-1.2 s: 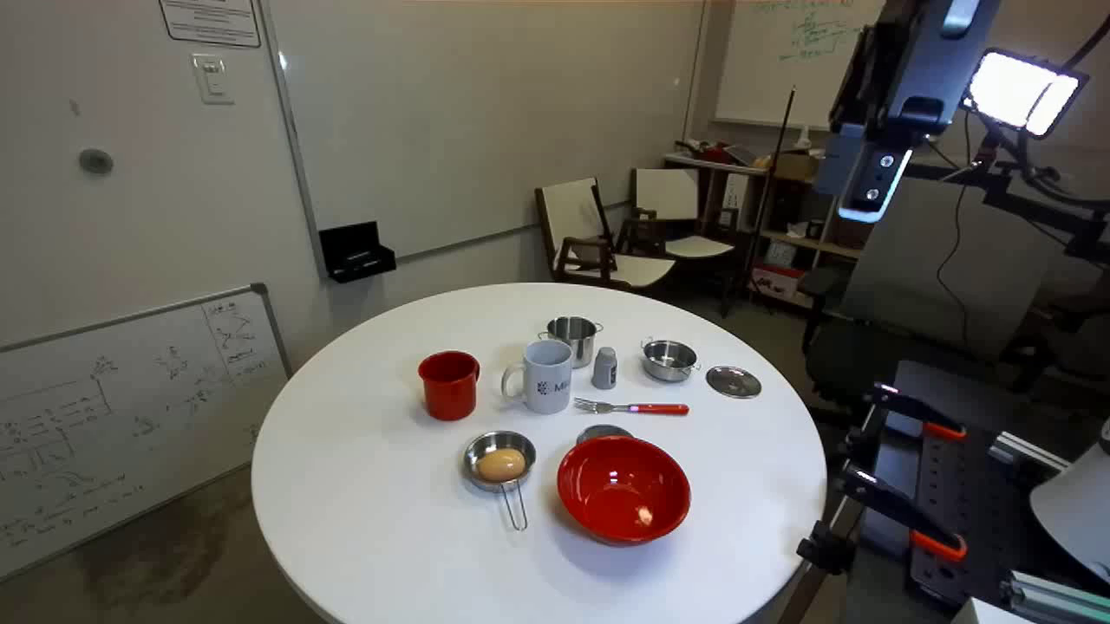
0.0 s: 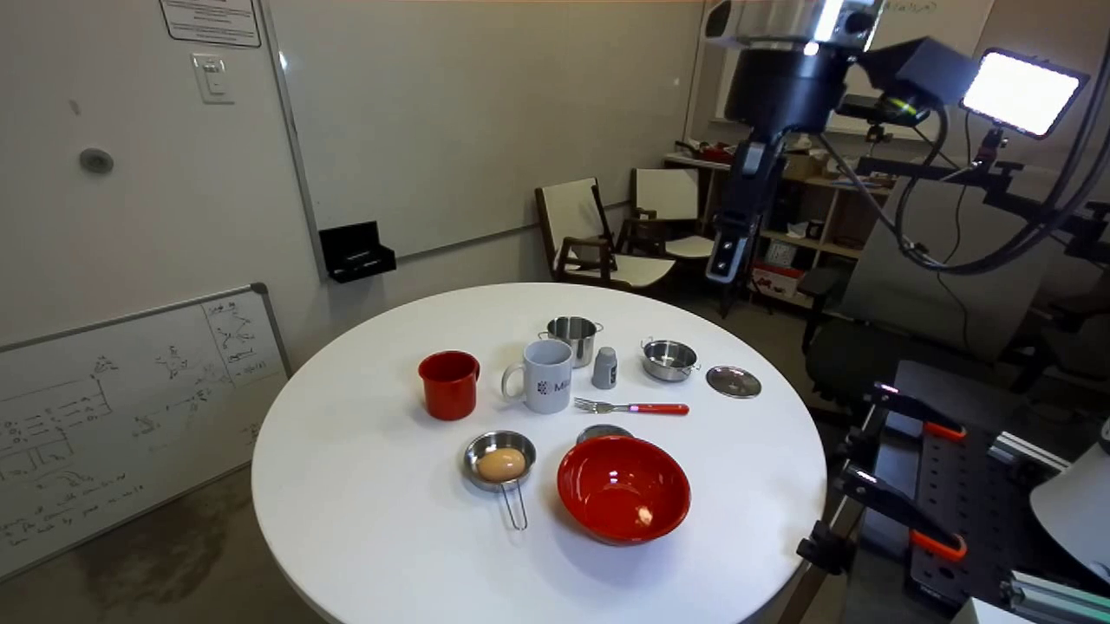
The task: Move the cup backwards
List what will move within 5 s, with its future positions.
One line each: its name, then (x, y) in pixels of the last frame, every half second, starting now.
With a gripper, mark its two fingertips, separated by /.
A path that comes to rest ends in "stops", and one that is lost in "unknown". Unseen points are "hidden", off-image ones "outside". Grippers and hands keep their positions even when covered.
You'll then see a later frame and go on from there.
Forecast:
gripper: (731, 251)/(715, 277) (678, 302)/(656, 330) (651, 315)/(626, 343) (632, 319)/(622, 350) (595, 314)/(600, 347) (562, 324)/(571, 356) (559, 331)/(569, 363) (547, 339)/(557, 372) (550, 361)/(560, 392) (546, 374)/(550, 391) (546, 379)/(547, 382)

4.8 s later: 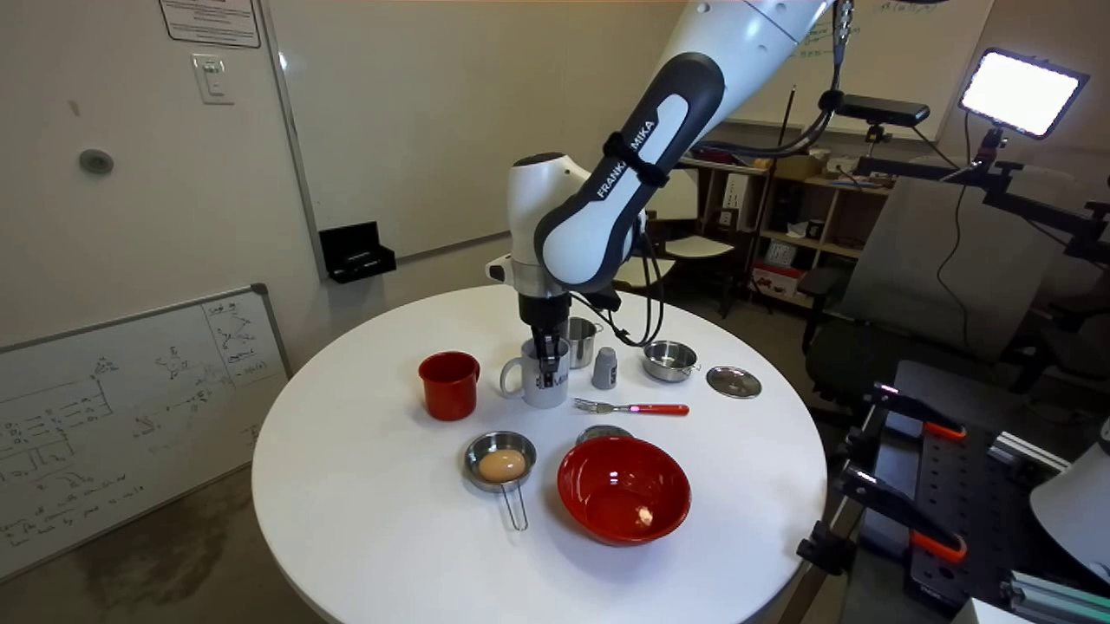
white mug with logo: (538, 373) (530, 362) (522, 352) (518, 347) (520, 351) (507, 342) stops
gripper: (546, 379)/(547, 384) (547, 373)/(547, 376) (532, 351)/(535, 354) (538, 350)/(541, 352) (536, 353)/(539, 355) (524, 343)/(528, 345) (525, 347)/(528, 348) (521, 347)/(532, 351) (510, 344)/(540, 356) (500, 323)/(537, 337) (499, 295)/(535, 310)

